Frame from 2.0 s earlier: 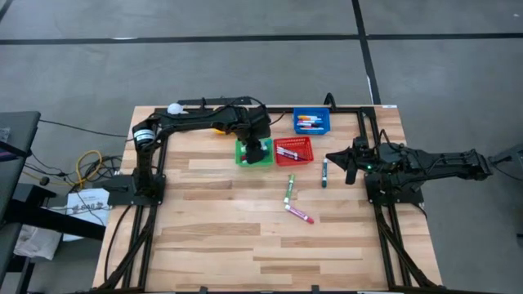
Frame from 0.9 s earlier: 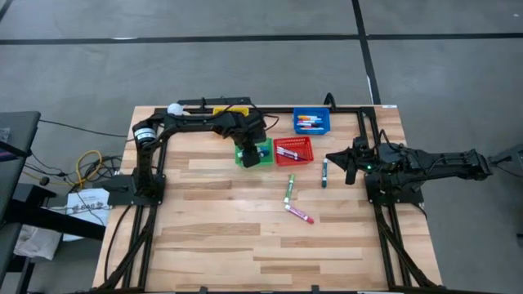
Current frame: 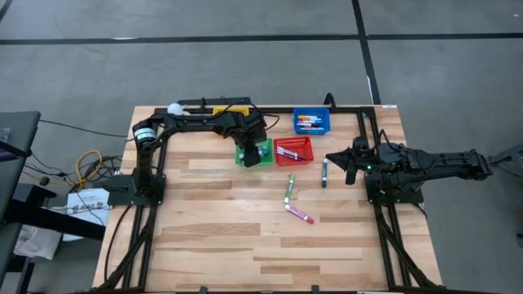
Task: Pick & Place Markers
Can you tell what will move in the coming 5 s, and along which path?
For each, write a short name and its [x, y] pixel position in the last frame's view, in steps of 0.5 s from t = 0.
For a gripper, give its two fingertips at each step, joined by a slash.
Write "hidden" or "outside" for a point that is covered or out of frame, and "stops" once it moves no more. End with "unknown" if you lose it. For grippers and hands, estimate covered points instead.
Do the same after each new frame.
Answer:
teal marker: [324, 173] [324, 173] [324, 173] [324, 173] [324, 173] [324, 173] [324, 173] [326, 173] [331, 172] [321, 161] [305, 146]
robot's left gripper: [255, 149]/[256, 154] [255, 140]/[258, 150] [248, 117]/[252, 128] [241, 104]/[246, 114] [237, 99]/[243, 108] [237, 99]/[243, 108] [237, 98]/[243, 107] [238, 96]/[244, 105] [239, 95]/[245, 105] [244, 102]/[248, 111] [259, 118]/[258, 127]
robot's right gripper: [325, 156]/[325, 156] [325, 154]/[325, 154] [326, 164]/[327, 160] [330, 178]/[333, 174] [325, 182]/[332, 179] [324, 181]/[332, 179] [321, 179]/[330, 178] [323, 183]/[330, 182] [328, 181]/[330, 181] [325, 178]/[328, 178] [302, 154]/[303, 153]

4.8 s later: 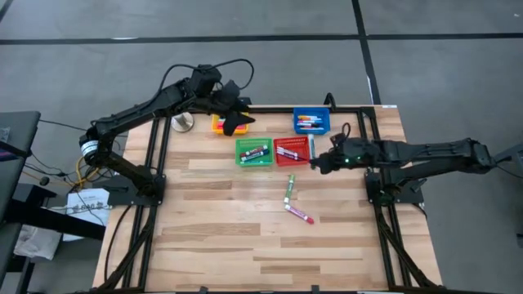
teal marker: [312, 152] [294, 137] [289, 145] [289, 143] [290, 142] [290, 142] [289, 140] [268, 140] [258, 147] hidden hidden
robot's left gripper: [252, 112]/[254, 121] [267, 132]/[263, 142] [284, 137]/[283, 146] [290, 135]/[289, 144] [294, 136]/[293, 144] [294, 137]/[294, 139] [294, 135]/[293, 138] [277, 133]/[277, 135] [264, 146]/[264, 149] [258, 149]/[258, 152] [260, 155]/[260, 158]
robot's right gripper: [311, 163]/[313, 162] [292, 147]/[292, 146] [286, 154]/[286, 153] [286, 154]/[286, 152] [286, 152]/[286, 150] [286, 151]/[286, 149] [286, 153]/[286, 150] [290, 163]/[292, 156] [297, 164]/[299, 154] stops

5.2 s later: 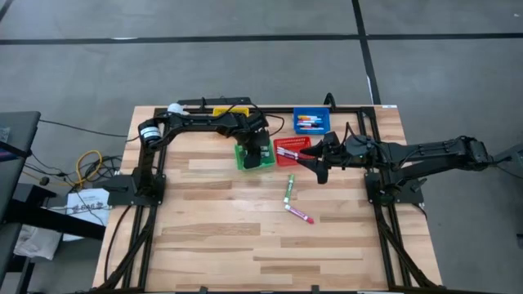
robot's left gripper: [261, 153]/[261, 159] [262, 154]/[261, 163] [262, 149]/[263, 157] [262, 171]/[263, 180] [254, 180]/[257, 189] [243, 176]/[247, 184] [241, 188]/[245, 195] [227, 162]/[232, 169] [208, 155]/[214, 161] stops
robot's right gripper: [297, 160]/[300, 151] [297, 160]/[299, 152] [297, 160]/[299, 152] [297, 161]/[299, 152] [298, 174]/[299, 165] [300, 181]/[300, 170] [301, 186]/[301, 176] [306, 199]/[305, 190] [310, 221]/[310, 212] [303, 221]/[305, 213] [306, 218]/[308, 212]

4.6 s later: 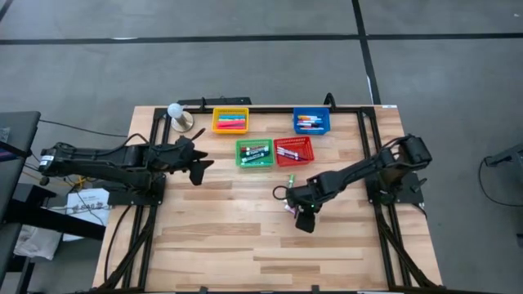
pink marker: [299, 214] [298, 210] [297, 207] [269, 162] [250, 154] [243, 153] [241, 153] [241, 150] [240, 150] [239, 149] [256, 155]
robot's left gripper: [209, 155]/[214, 162] [210, 153]/[214, 161] [214, 156]/[218, 163] [225, 154]/[224, 162] [241, 149]/[239, 159] [245, 143]/[242, 153] [246, 143]/[245, 151] [245, 142]/[244, 145] [239, 135]/[238, 138] [243, 146]/[243, 149] [261, 152]/[261, 155]
robot's right gripper: [303, 221]/[305, 213] [306, 215]/[307, 212] [302, 212]/[302, 210] [271, 173]/[272, 171] [251, 162]/[251, 160] [242, 162]/[242, 161] [241, 162]/[241, 161] [242, 163]/[241, 160] [252, 164]/[253, 161] [280, 154]/[280, 149] [300, 155]/[300, 150]

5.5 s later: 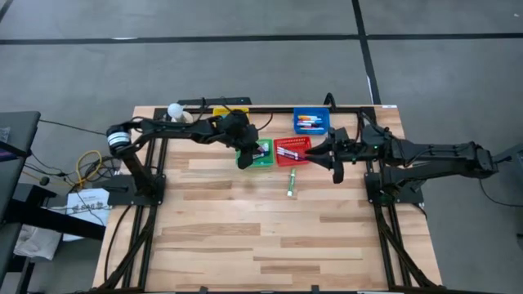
robot's left gripper: [261, 150]/[261, 153] [258, 150]/[258, 153] [258, 152]/[259, 156] [260, 145]/[261, 153] [256, 123]/[257, 132] [243, 113]/[244, 124] [233, 119]/[234, 130] [231, 122]/[232, 132] [229, 117]/[231, 127] stops
robot's right gripper: [305, 157]/[305, 152] [304, 157]/[304, 153] [304, 157]/[304, 153] [304, 157]/[304, 153] [304, 156]/[304, 151] [292, 174]/[292, 170] [299, 182]/[302, 181] [295, 184]/[300, 185] [287, 186]/[291, 187] [289, 184]/[294, 184] [290, 182]/[295, 183]

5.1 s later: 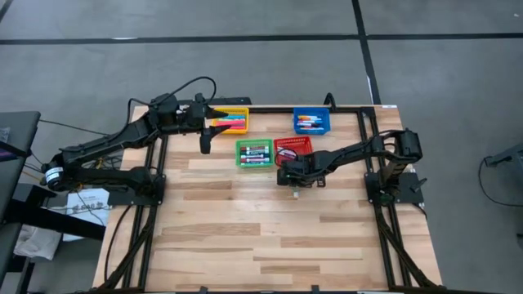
light green marker: [296, 183] [296, 183] [285, 170] [275, 158] [264, 145] [261, 142] stops
robot's left gripper: [229, 115]/[231, 126] [229, 115]/[231, 125] [229, 115]/[231, 125] [230, 121]/[231, 129] [238, 132]/[236, 141] [256, 131]/[253, 141] [262, 131]/[259, 141] [264, 129]/[262, 135] stops
robot's right gripper: [290, 183]/[295, 184] [294, 186]/[298, 186] [291, 195]/[294, 195] [277, 182]/[279, 181] [262, 149]/[264, 147] [260, 143]/[261, 142] stops

